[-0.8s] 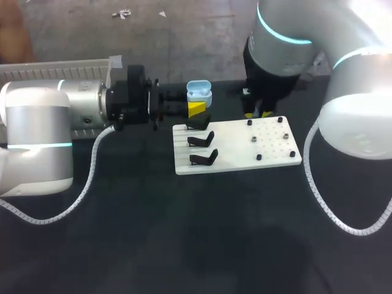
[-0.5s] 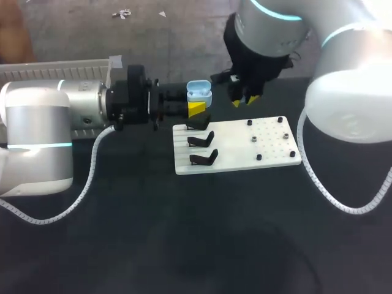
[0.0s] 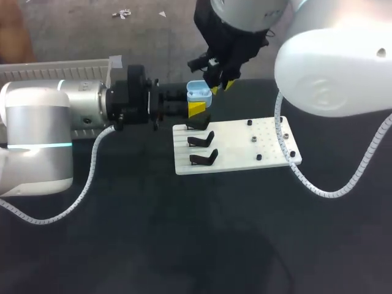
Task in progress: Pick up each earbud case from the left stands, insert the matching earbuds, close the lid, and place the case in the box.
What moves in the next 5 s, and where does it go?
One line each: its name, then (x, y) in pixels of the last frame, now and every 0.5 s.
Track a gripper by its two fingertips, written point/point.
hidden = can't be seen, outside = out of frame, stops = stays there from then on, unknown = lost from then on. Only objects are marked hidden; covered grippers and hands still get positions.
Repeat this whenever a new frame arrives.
light blue earbud: (220, 88) (219, 87) (207, 85) (198, 85) (197, 87) (197, 89) (197, 91) stops
robot's right gripper: (216, 89)/(223, 87) (215, 88)/(222, 86) (203, 85)/(210, 81) (194, 84)/(200, 81) (190, 88)/(197, 85) (194, 90)/(200, 86) (193, 90)/(199, 87) stops

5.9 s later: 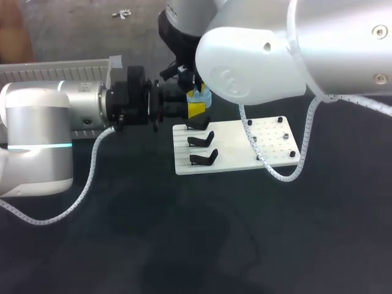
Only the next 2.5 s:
light blue earbud case: (200, 97) (200, 97) (200, 96) (200, 96) (200, 97) (189, 89)
robot's right gripper: (192, 93)/(199, 90) (190, 94)/(200, 88) (190, 90)/(201, 84) (198, 68)/(211, 62) (201, 80)/(213, 75) (202, 81)/(219, 76)

